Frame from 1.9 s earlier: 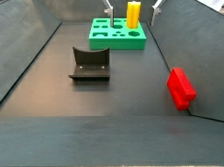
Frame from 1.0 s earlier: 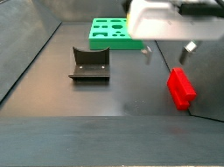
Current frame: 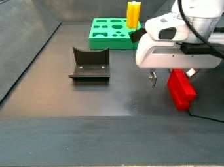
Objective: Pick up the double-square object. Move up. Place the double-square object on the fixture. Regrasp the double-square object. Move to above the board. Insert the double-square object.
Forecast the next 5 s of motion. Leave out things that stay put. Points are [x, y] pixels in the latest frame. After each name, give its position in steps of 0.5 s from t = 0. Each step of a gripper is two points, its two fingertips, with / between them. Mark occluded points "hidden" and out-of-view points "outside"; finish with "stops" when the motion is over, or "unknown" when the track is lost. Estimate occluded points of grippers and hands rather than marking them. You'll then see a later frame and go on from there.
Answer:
red double-square object: [181, 89] [181, 89] [176, 88] [171, 87] [172, 81] [176, 72] [182, 57] [188, 37] [165, 19] [146, 11] [131, 13]
gripper: [153, 86]/[180, 85] [154, 86]/[180, 86] [160, 85]/[172, 85] [158, 85]/[170, 84] [159, 80]/[171, 79] [163, 69]/[176, 69] [166, 56]/[180, 56] [172, 35]/[187, 36] [152, 16]/[166, 17] [136, 9]/[149, 10] [122, 7]/[134, 7]

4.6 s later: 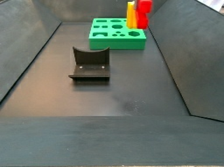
red double-square object: [142, 10] [128, 14] [114, 18] [101, 19] [90, 24] [91, 41] [91, 54] stops
gripper: [133, 8]/[146, 9] [119, 7]/[132, 8] [105, 14]/[119, 15] [95, 15]/[108, 15] [83, 15]/[97, 16] [85, 37]/[97, 36] [84, 50]/[95, 49] [84, 49]/[95, 49] [74, 39]/[101, 39] [70, 18]/[100, 17] [73, 5]/[102, 3]

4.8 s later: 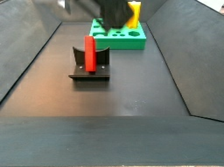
gripper: [70, 9]/[100, 7] [74, 5]/[102, 2] [73, 7]/[103, 3] [73, 8]/[103, 4] [73, 7]/[104, 4] [73, 5]/[105, 3] [73, 5]/[105, 2] [77, 28]/[106, 26] [79, 46]/[106, 44] [79, 57]/[105, 55] [85, 59]/[101, 58]

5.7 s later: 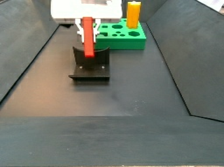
red double-square object: [89, 37] [86, 18] [84, 2] hidden hidden hidden hidden hidden [106, 0] [105, 1] [103, 4]
gripper: [84, 43]/[96, 43] [81, 24]/[95, 25] outside outside outside outside outside outside outside outside/[111, 0] [104, 0]/[108, 4]

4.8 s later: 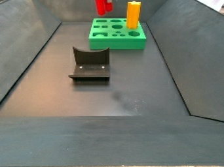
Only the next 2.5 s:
red double-square object: [104, 2] [101, 7] [99, 10] [98, 14] [97, 16] [97, 17]
gripper: outside/[109, 2] [104, 5]/[106, 9] [103, 9]/[103, 13] [102, 14]/[101, 18] [103, 17]/[103, 21] [100, 20]/[99, 23]

